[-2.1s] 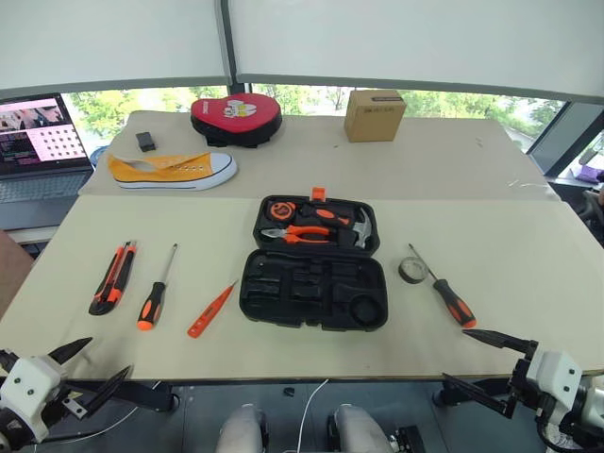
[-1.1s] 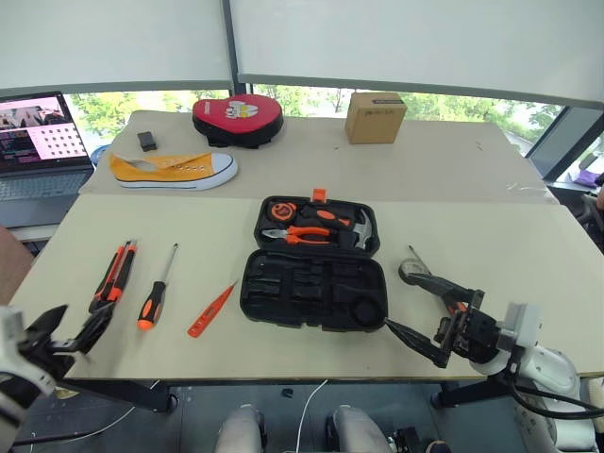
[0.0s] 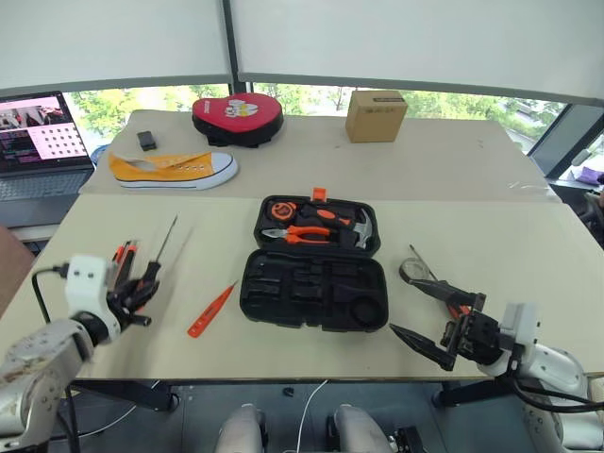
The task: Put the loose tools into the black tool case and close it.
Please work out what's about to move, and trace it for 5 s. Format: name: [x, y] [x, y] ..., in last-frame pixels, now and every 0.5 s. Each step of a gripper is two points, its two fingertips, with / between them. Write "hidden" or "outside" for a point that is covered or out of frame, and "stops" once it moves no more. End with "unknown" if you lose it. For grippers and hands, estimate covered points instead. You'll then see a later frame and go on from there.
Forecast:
black and orange screwdriver: [155, 267] [295, 247] [305, 261] stops
black and orange screwdriver: [445, 289] [445, 289] [445, 289] [445, 289] [445, 289] [445, 289] [445, 289] [445, 289] [446, 287] [430, 274] [345, 252]
left gripper: [143, 279]/[159, 282] [289, 247]/[291, 260] [293, 256]/[293, 265] [296, 255]/[295, 264] [308, 254]/[306, 262] [306, 251]/[305, 261] [287, 223]/[293, 249] [199, 277]/[204, 324] [237, 284]/[240, 335] [232, 277]/[240, 326] [211, 270]/[228, 312]
right gripper: [409, 280]/[389, 324] [440, 267]/[412, 305] [446, 263]/[414, 298] [444, 264]/[413, 299] [445, 270]/[414, 305] [453, 277]/[420, 310] [483, 292]/[446, 319] [537, 360]/[498, 380] [488, 293]/[462, 314] [450, 284]/[440, 293] [369, 250]/[367, 263]

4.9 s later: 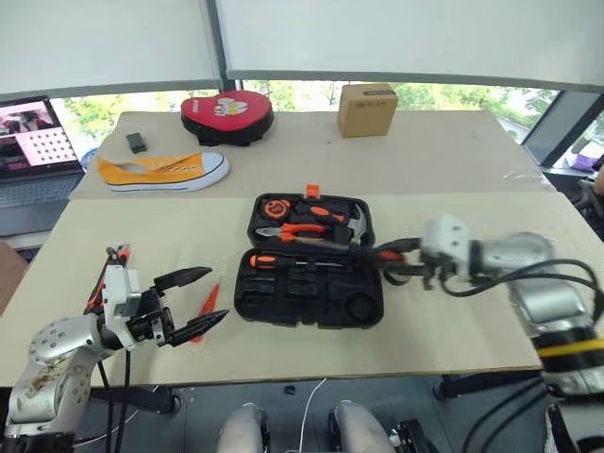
black and orange screwdriver: [347, 248] [336, 265] [331, 273] stops
orange voltage tester pen: [214, 309] [214, 309] [214, 309] [214, 309] [214, 309] [214, 309] [214, 309] [214, 309] [213, 309] [219, 303] [275, 277]
left gripper: [212, 269]/[228, 310] [204, 276]/[224, 316] [199, 278]/[221, 317] [197, 280]/[218, 318] [196, 288]/[217, 326] [154, 294]/[183, 324] [84, 331]/[124, 344] [133, 310]/[168, 322] [193, 300]/[221, 309] [214, 298]/[224, 306] [270, 270]/[270, 282]
right gripper: [372, 248]/[370, 261] [360, 258]/[357, 272] [357, 253]/[355, 275] [341, 264]/[340, 276] [324, 270]/[324, 277] [336, 263]/[335, 272] [400, 261]/[388, 300] [412, 270]/[397, 318] [386, 270]/[373, 321] [407, 275]/[392, 325] [434, 276]/[414, 323]

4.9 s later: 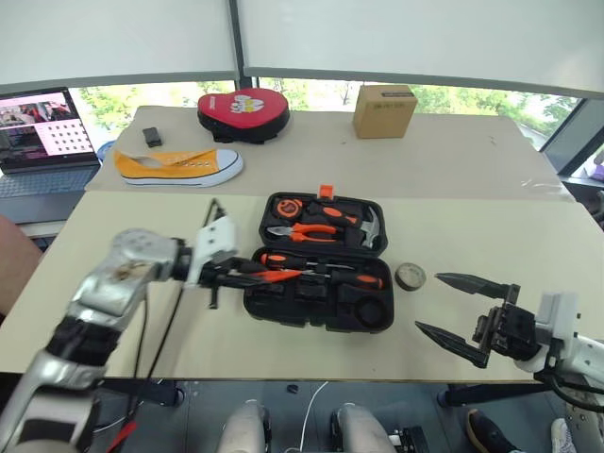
orange voltage tester pen: [272, 277] [290, 280] stops
orange and black utility knife: [114, 277] [114, 277] [114, 277] [114, 277] [114, 277] [114, 277] [114, 277] [114, 278] [113, 279] [211, 257] [289, 290]
left gripper: [267, 269]/[266, 281] [284, 272]/[283, 285] [287, 268]/[285, 292] [297, 247]/[294, 280] [292, 274]/[289, 280] [191, 283]/[212, 292] [83, 324]/[127, 328] [93, 306]/[128, 307] [104, 288]/[129, 286] [205, 255]/[215, 271] [275, 282]/[275, 303]
right gripper: [434, 275]/[414, 322] [434, 282]/[412, 327] [434, 281]/[412, 327] [423, 282]/[402, 327] [423, 277]/[399, 321] [419, 277]/[399, 322] [405, 277]/[390, 327] [393, 279]/[379, 329] [382, 282]/[368, 332] [404, 281]/[389, 330] [444, 298]/[425, 346]

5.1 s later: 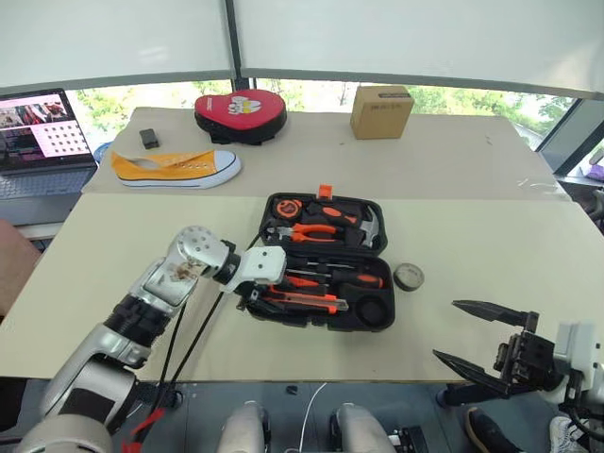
black tool case: [322, 262] [323, 262] [324, 262] [327, 262] [327, 262] [324, 261] [323, 260] [322, 259] [320, 258] [309, 257] [320, 257]
black and orange screwdriver: [306, 262] [307, 262] [308, 262] [311, 262] [311, 262] [308, 261] [307, 260] [307, 258] [305, 257] [295, 255] [305, 255]
black and orange screwdriver: [334, 276] [335, 276] [336, 276] [340, 276] [339, 275] [336, 274] [335, 273] [334, 272] [332, 270] [321, 268] [331, 269]
orange voltage tester pen: [292, 280] [293, 280] [293, 279] [297, 280] [297, 280] [293, 279] [293, 277] [292, 276] [290, 274] [279, 271] [288, 270]
orange and black utility knife: [302, 300] [310, 300] [317, 300] [321, 300] [321, 302] [318, 302] [316, 300] [314, 298] [306, 296] [284, 293] [294, 294]
left gripper: [286, 291]/[285, 311] [299, 275]/[296, 299] [312, 256]/[308, 282] [310, 280]/[313, 287] [325, 288]/[321, 295] [312, 291]/[306, 299] [310, 292]/[305, 299] [308, 292]/[304, 299] [299, 292]/[297, 299] [273, 288]/[270, 295] [305, 282]/[301, 293]
right gripper: [452, 302]/[432, 350] [448, 301]/[429, 349] [444, 298]/[425, 344] [444, 298]/[424, 343] [443, 300]/[421, 344] [441, 298]/[419, 341] [439, 299]/[418, 342] [438, 300]/[417, 343] [438, 302]/[417, 344] [437, 308]/[416, 349] [435, 309]/[414, 350]

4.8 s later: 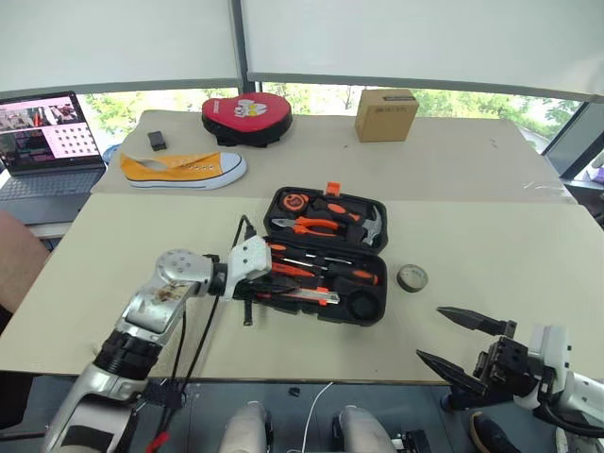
black and orange screwdriver: [305, 255] [305, 255] [305, 255] [300, 255] [300, 254] [306, 254] [306, 254] [306, 254] [306, 254] [306, 254] [310, 266]
black and orange screwdriver: [331, 269] [331, 269] [331, 269] [326, 268] [326, 268] [332, 269] [332, 269] [332, 269] [332, 269] [332, 269] [338, 281]
orange voltage tester pen: [288, 270] [288, 270] [288, 270] [283, 270] [283, 270] [288, 270] [288, 270] [288, 270] [288, 270] [288, 270] [293, 284]
orange and black utility knife: [294, 293] [294, 294] [294, 294] [290, 294] [290, 293] [294, 293] [294, 293] [294, 293] [294, 293] [294, 293] [302, 309]
roll of black tape: [407, 276] [407, 276] [407, 276] [407, 276] [410, 276] [416, 277] [388, 291] [369, 301] [371, 304] [370, 306] [378, 319]
left gripper: [298, 282]/[293, 290] [316, 282]/[312, 298] [289, 250]/[296, 274] [237, 240]/[247, 273] [233, 252]/[242, 294] [262, 261]/[270, 310] [255, 280]/[260, 329] [248, 290]/[253, 338] [233, 265]/[243, 300] [242, 249]/[246, 265] [256, 260]/[254, 268]
right gripper: [436, 309]/[415, 350] [434, 309]/[413, 349] [469, 314]/[440, 349] [482, 296]/[450, 326] [451, 280]/[428, 305] [412, 278]/[401, 296] [386, 294]/[379, 304] [369, 303]/[363, 315] [389, 285]/[386, 309] [398, 267]/[397, 282] [399, 273]/[399, 278]

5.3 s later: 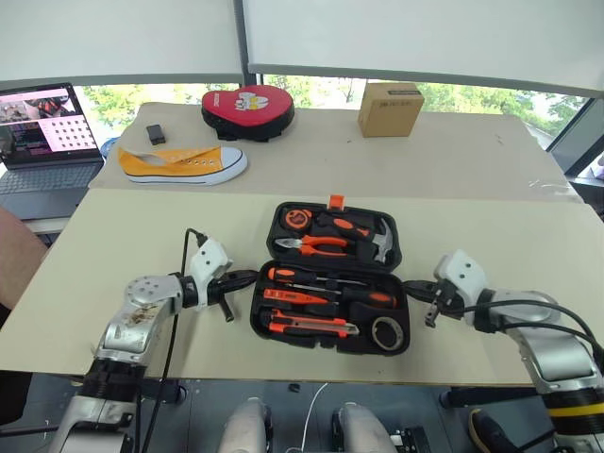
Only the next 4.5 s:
black tool case: [331, 278] [339, 284] [339, 284] [339, 283] [339, 283] [334, 278] [323, 277] [320, 325] [319, 319] [320, 293]
black and orange screwdriver: [343, 293] [349, 299] [349, 299] [349, 299] [349, 298] [343, 297] [331, 294] hidden hidden hidden
orange voltage tester pen: [298, 298] [304, 306] [304, 306] [304, 305] [304, 304] [299, 303] [285, 298] hidden hidden hidden
orange and black utility knife: [309, 324] [316, 334] [316, 334] [316, 333] [316, 332] [310, 329] [294, 326] hidden hidden hidden
roll of black tape: [387, 333] [397, 339] [397, 339] [397, 338] [397, 337] [389, 336] [373, 337] hidden hidden hidden
left gripper: [259, 272]/[257, 278] [261, 277]/[262, 281] [267, 235]/[267, 241] [272, 236]/[272, 243] [277, 238]/[277, 245] [270, 237]/[270, 244] [244, 240]/[248, 253] [213, 286]/[222, 309] [224, 264]/[224, 269] [246, 276]/[246, 284]
right gripper: [402, 283]/[402, 289] [418, 288]/[418, 292] [410, 239]/[410, 243] [401, 240]/[402, 245] [400, 243]/[400, 249] [397, 244]/[397, 251] [405, 261]/[403, 271] [414, 337]/[409, 356] [402, 367]/[401, 372] [379, 305]/[377, 310]

